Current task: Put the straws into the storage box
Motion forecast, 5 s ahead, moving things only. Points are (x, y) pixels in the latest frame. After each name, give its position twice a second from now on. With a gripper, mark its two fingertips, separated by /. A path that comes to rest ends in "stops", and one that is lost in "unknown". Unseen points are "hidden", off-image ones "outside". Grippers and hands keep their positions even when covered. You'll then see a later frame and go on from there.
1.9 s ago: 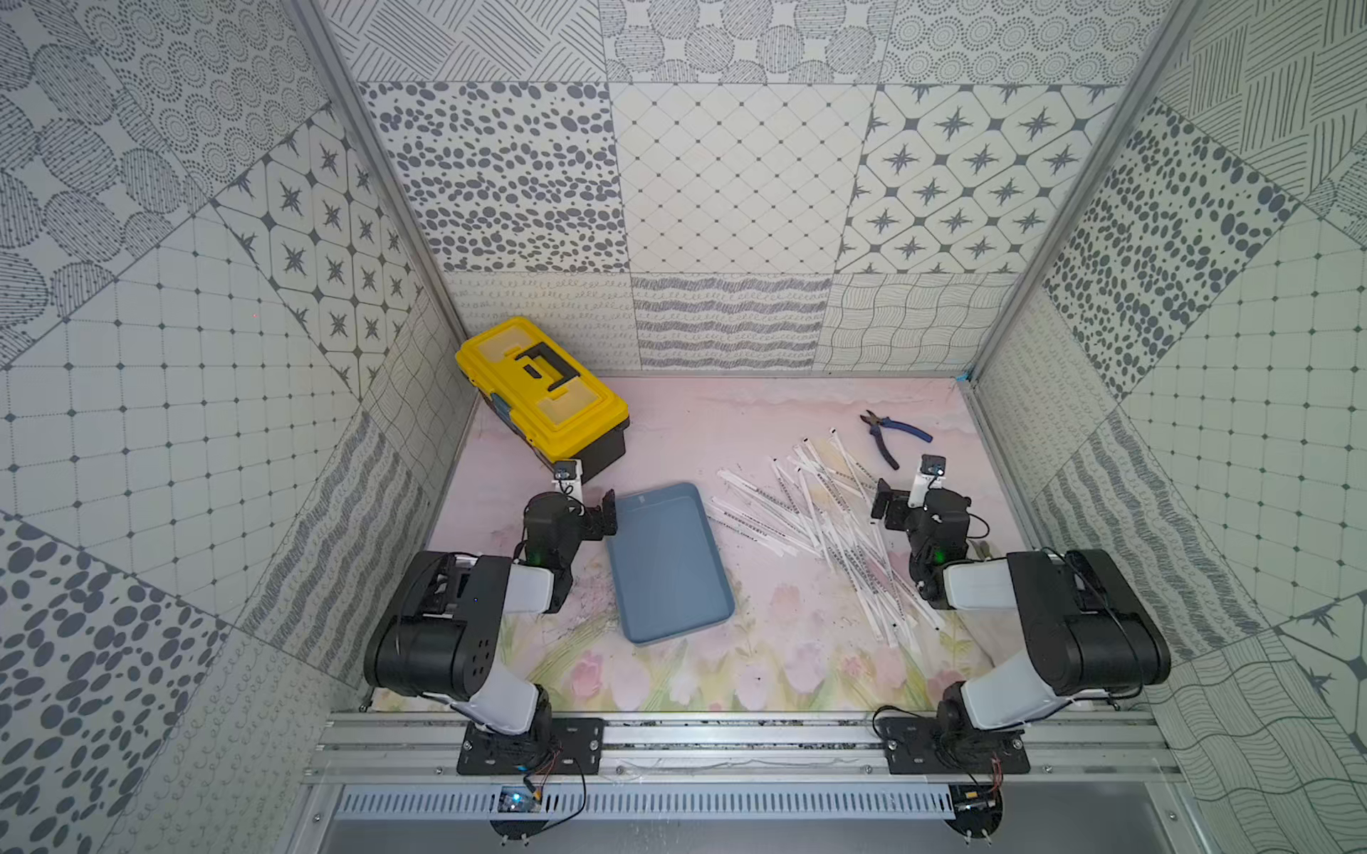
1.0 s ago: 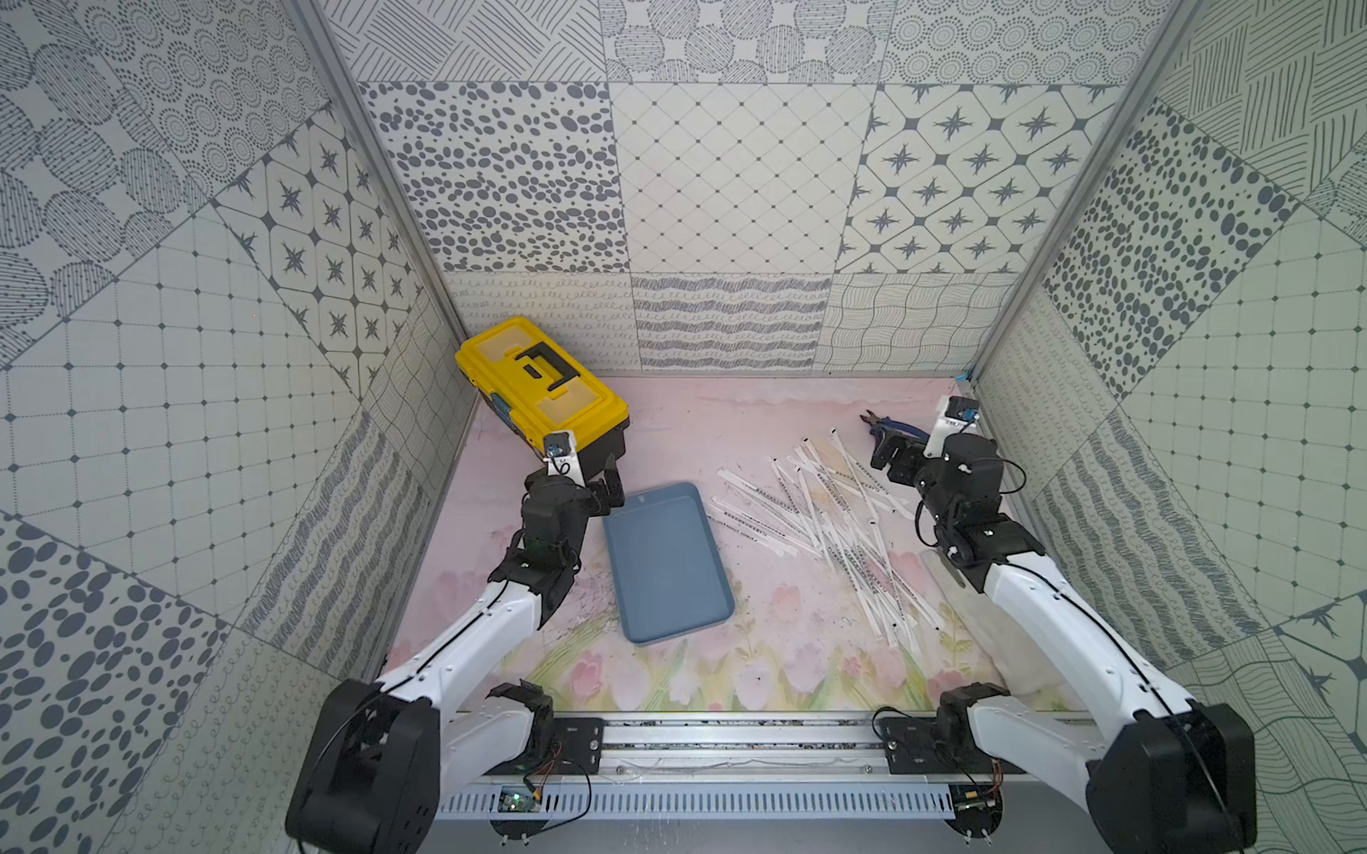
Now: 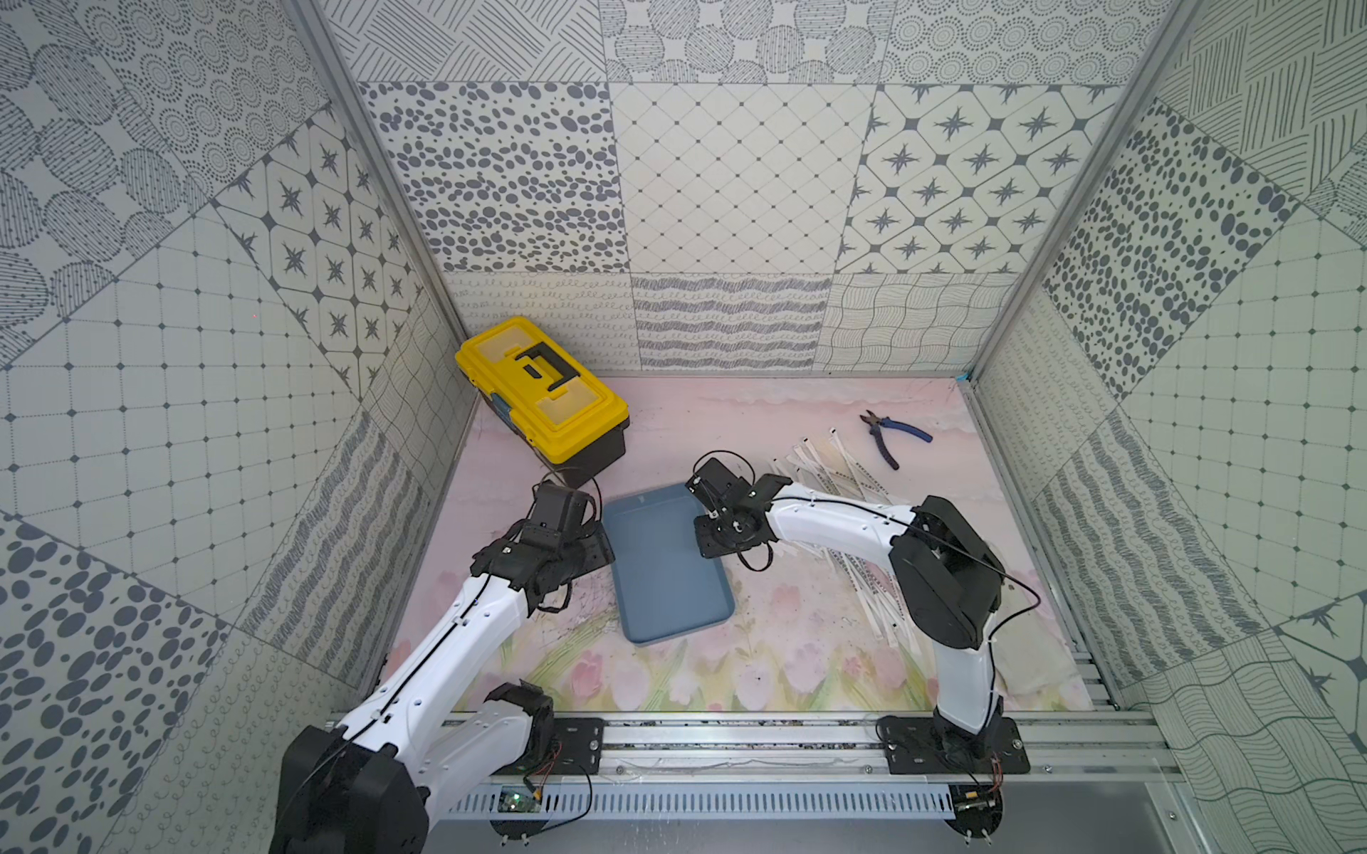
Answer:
white wrapped straw: (782, 536) (782, 536) (782, 536) (784, 532) (799, 537) (809, 544) (811, 547) (810, 549) (806, 551) (802, 552) (734, 550)
white wrapped straw: hidden hidden (784, 523) (788, 521) (804, 524) stops
right gripper: (703, 547)/(718, 544) (716, 545)/(730, 543) (726, 528)/(742, 524) (731, 513)/(748, 509) (762, 517)/(781, 514) (784, 524)/(804, 522) (786, 530)/(805, 528) (789, 536)/(805, 534) (790, 541)/(803, 540) (792, 547)/(802, 546) (728, 545)/(737, 545)

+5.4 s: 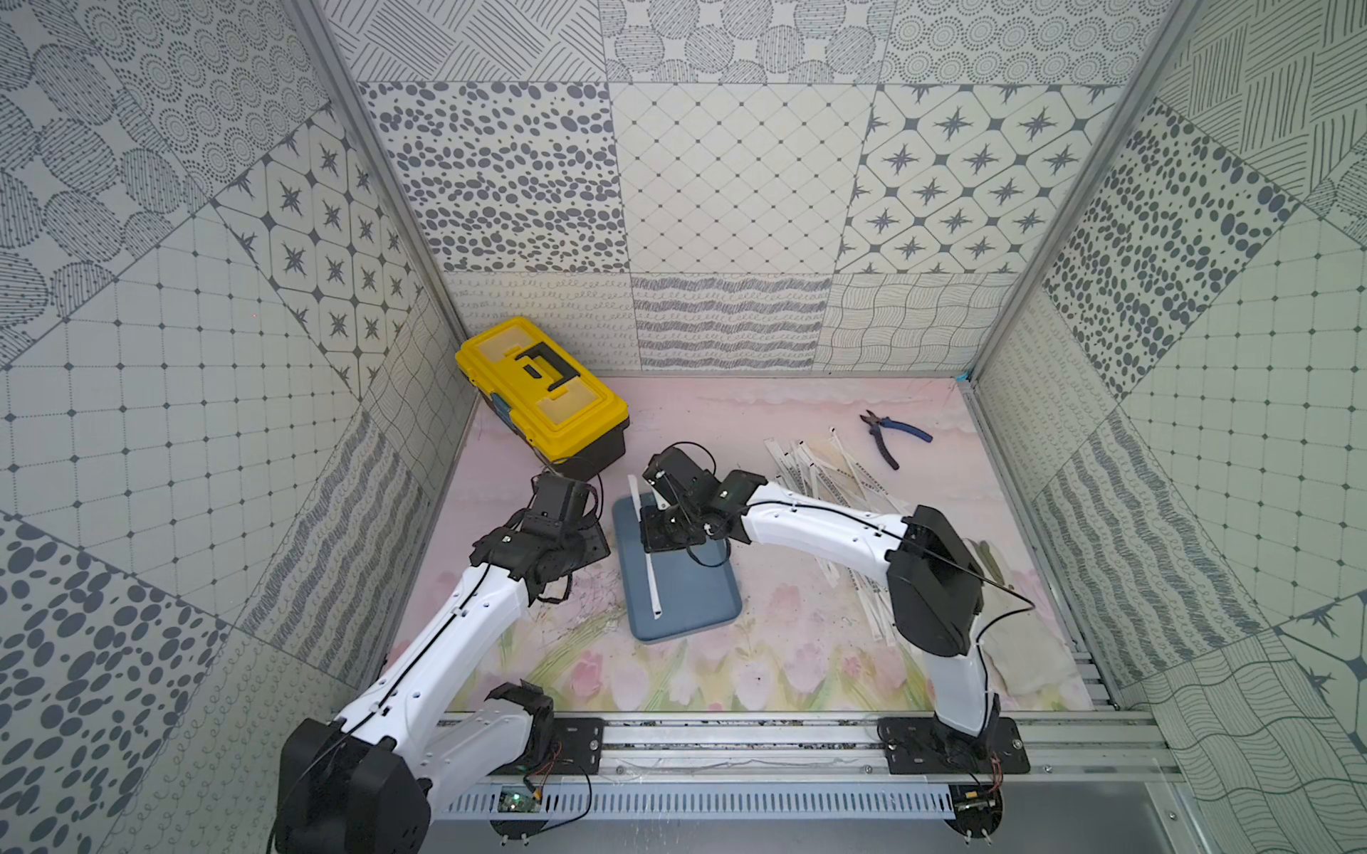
white wrapped straw: (645, 547) (634, 572) stops
white wrapped straw: (814, 527) hidden hidden hidden (803, 534) (780, 547) (763, 556) (732, 551) (679, 560) (641, 574) (639, 574)
left gripper: (585, 559)/(600, 551) (583, 564)/(598, 555) (587, 566)/(602, 557) (629, 568)/(645, 562) (657, 571)/(674, 566) (634, 574)/(649, 567) (617, 576)/(632, 568) (608, 564)/(623, 556) stops
right gripper: (643, 540)/(652, 540) (630, 564)/(639, 564) (630, 572)/(645, 572) (713, 545)/(732, 544) (777, 525)/(797, 524) (765, 537)/(778, 537) (756, 544)/(764, 544) (726, 538)/(735, 538) (673, 547)/(681, 547) (635, 560)/(646, 560) (672, 544)/(688, 544)

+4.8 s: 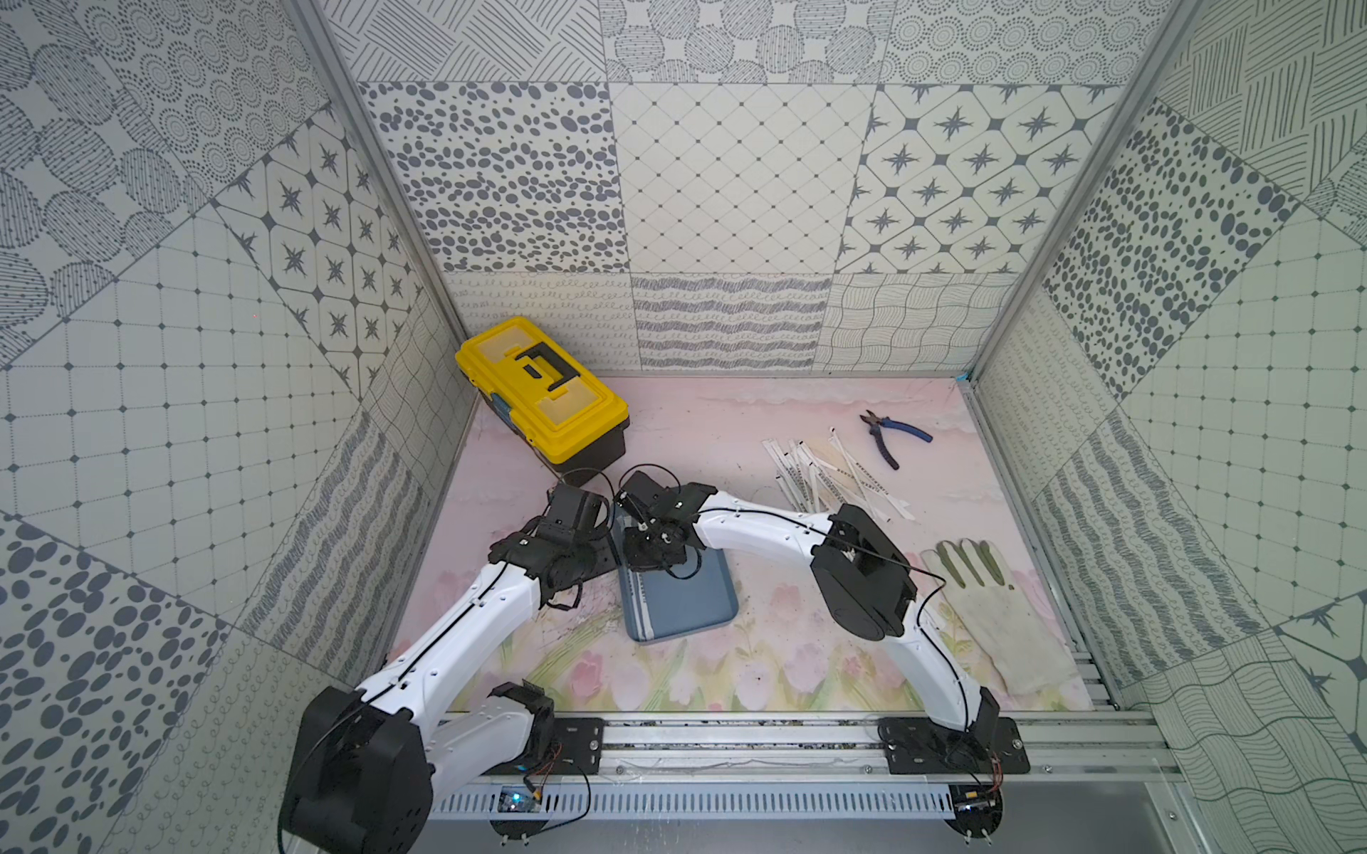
white wrapped straw: (810, 519) (810, 519) (810, 519) (796, 534) (752, 563) (741, 547) (689, 562) (647, 574) stops
white wrapped straw: (818, 525) (818, 525) (818, 525) (818, 525) (818, 525) (818, 525) (818, 525) (818, 525) (818, 525) (808, 529) (780, 553)
left gripper: (596, 568)/(611, 559) (619, 551)/(634, 543) (715, 553)/(733, 549) (716, 555)/(734, 551) (665, 555)/(682, 549) (607, 555)/(622, 547) (598, 561)/(613, 552) (602, 564)/(617, 556) (653, 555)/(669, 549) (701, 556)/(718, 553) (694, 557)/(711, 554)
right gripper: (632, 562)/(647, 562) (728, 521)/(747, 521) (784, 519)/(805, 517) (787, 523)/(796, 523) (745, 556)/(754, 556) (735, 538)/(743, 538) (683, 552)/(692, 552) (658, 555)/(670, 555) (747, 514)/(765, 514) (786, 505)/(802, 505) (780, 524)/(796, 524)

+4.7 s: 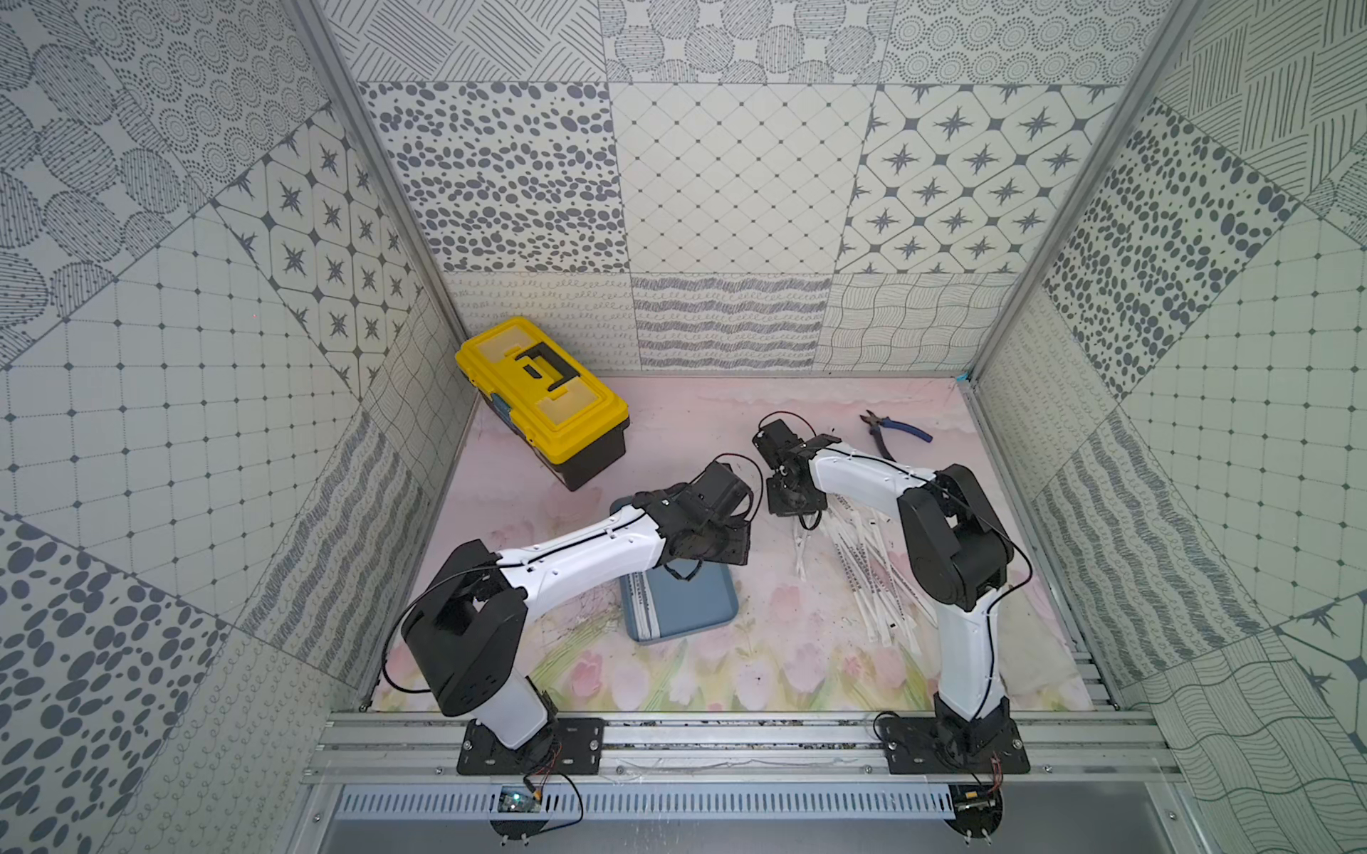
white wrapped straw: (797, 508) (768, 526) (763, 529) (763, 529) (756, 529) (667, 565) (660, 570) stops
white wrapped straw: (801, 532) (765, 567) (758, 574) (758, 574) (758, 574) (758, 574) (758, 574) (758, 574) (758, 574) (750, 574) (740, 572)
white wrapped straw: (803, 512) (776, 527) stops
left gripper: (720, 559)/(737, 557) (677, 556)/(694, 552) (645, 559)/(662, 553) (639, 563)/(656, 557) (625, 558)/(640, 550) (596, 561)/(611, 553) (596, 559)/(611, 551) (598, 557)/(613, 549) (657, 573)/(674, 567) (651, 567)/(669, 560) (631, 560)/(647, 553)
right gripper: (788, 510)/(801, 510) (774, 533)/(792, 533) (780, 532)/(799, 532) (758, 512)/(771, 514) (747, 507)/(757, 507) (657, 536)/(665, 536) (663, 545)/(675, 545) (677, 553)/(694, 553) (741, 559)/(757, 557) (740, 560)/(751, 559) (734, 558)/(742, 558)

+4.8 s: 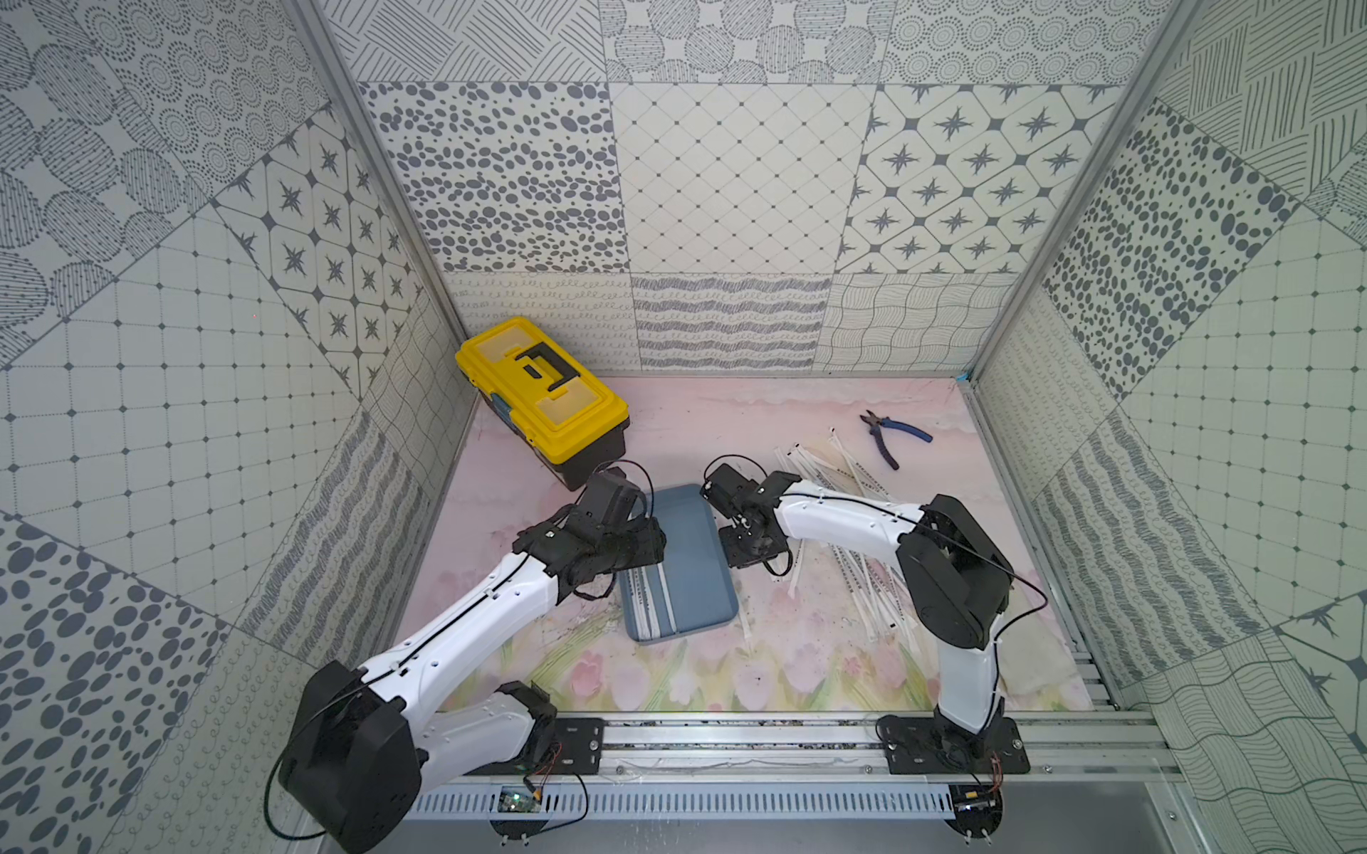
white wrapped straw: (741, 574) (738, 568) (735, 561) (666, 575) (654, 576) stops
white wrapped straw: (758, 525) (758, 525) (758, 525) (758, 525) (758, 525) (758, 525) (758, 525) (745, 527) (707, 537) (663, 569) (658, 572)
left gripper: (639, 559)/(656, 553) (618, 560)/(634, 553) (598, 561)/(613, 553) (595, 562)/(610, 553) (600, 561)/(615, 553) (630, 562)/(645, 555) (672, 570)/(689, 565) (658, 565)/(674, 559) (620, 553)/(635, 544) stops
right gripper: (735, 559)/(743, 559) (732, 555)/(740, 555) (729, 552)/(738, 552) (660, 566)/(669, 566) (655, 564)/(669, 564) (698, 545)/(716, 544) (750, 521)/(766, 520) (737, 521)/(747, 521) (701, 529)/(709, 529) (657, 560)/(666, 560) (672, 548)/(687, 549)

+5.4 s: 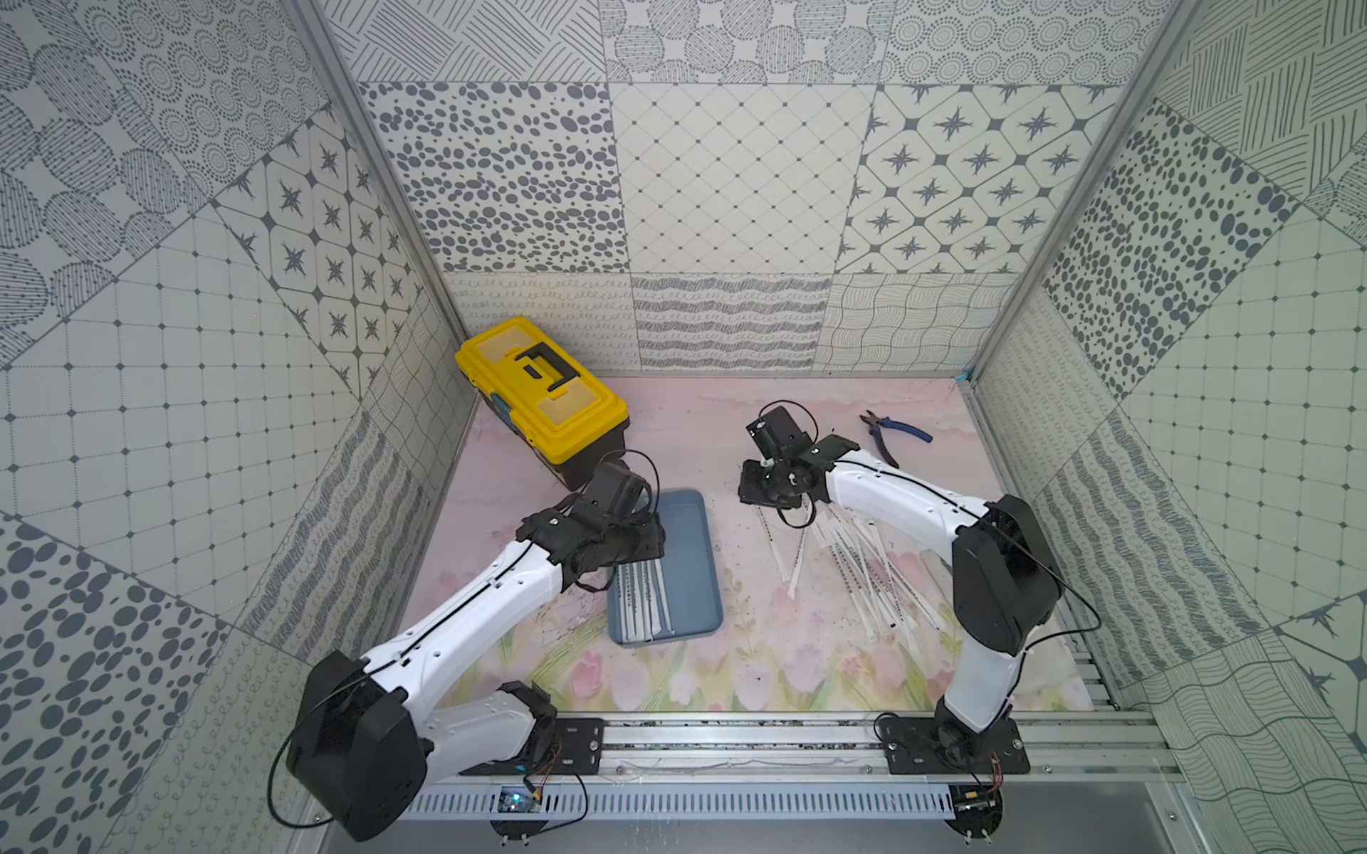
white wrapped straw: (771, 529) (769, 528) (756, 519) (664, 570) stops
white wrapped straw: (803, 540) (803, 540) (803, 540) (803, 540) (803, 540) (803, 540) (802, 540) (801, 540) (790, 537) (682, 564) (671, 574)
left gripper: (639, 553)/(656, 547) (674, 564)/(691, 559) (649, 551)/(666, 544) (598, 562)/(613, 553) (604, 572)/(619, 564) (614, 570)/(629, 562) (643, 574)/(659, 569) (675, 579)/(692, 577) (679, 574)/(696, 572) (611, 570)/(626, 562) (609, 574)/(623, 565)
right gripper: (745, 500)/(763, 502) (755, 518)/(770, 518) (750, 512)/(758, 512) (658, 559)/(666, 559) (660, 570)/(671, 570) (656, 563)/(671, 563) (703, 553)/(717, 553) (757, 543)/(770, 544) (785, 536)/(795, 536) (678, 562)/(687, 562) (665, 570)/(675, 570)

